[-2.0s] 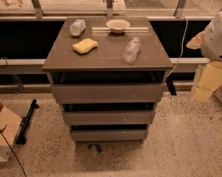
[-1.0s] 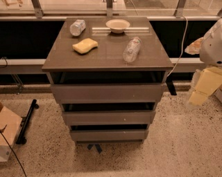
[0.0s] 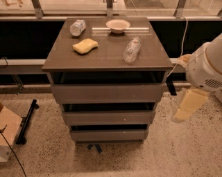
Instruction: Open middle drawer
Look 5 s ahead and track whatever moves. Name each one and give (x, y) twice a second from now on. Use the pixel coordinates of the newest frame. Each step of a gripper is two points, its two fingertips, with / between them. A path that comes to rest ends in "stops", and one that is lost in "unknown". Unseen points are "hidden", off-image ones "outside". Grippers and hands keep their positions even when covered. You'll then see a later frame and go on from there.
robot gripper: (176, 61)/(175, 121) (164, 73)/(157, 129) (155, 76)/(146, 130) (149, 83)/(136, 132) (147, 87)/(133, 132) (145, 90)/(131, 133) (142, 92)/(129, 134) (140, 96)/(128, 136) (140, 100)/(128, 137) (141, 103)/(129, 138) (141, 104)/(129, 138)

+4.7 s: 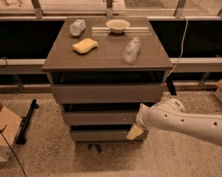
robot gripper: (141, 104)/(129, 139) (141, 103)/(129, 138) (141, 103)/(130, 137) (142, 105)/(131, 136) (144, 105)/(133, 134) (145, 104)/(134, 132) (145, 105)/(134, 130) (143, 108)/(133, 129) (142, 114)/(136, 127) (141, 118)/(136, 125) (141, 116)/(135, 128)

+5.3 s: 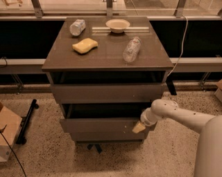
grey drawer: (108, 119) (108, 120) (108, 121) (108, 123) (108, 125) (108, 127) (109, 128) stops
robot gripper: (142, 114)/(134, 132) (144, 116)/(137, 138) (146, 118)/(140, 145) (145, 123)/(143, 138) (144, 129)/(143, 139) (145, 131)/(144, 148) (146, 130)/(147, 158) (146, 130)/(147, 158) (146, 130)/(147, 158) (146, 132)/(147, 156) (146, 135)/(146, 153)

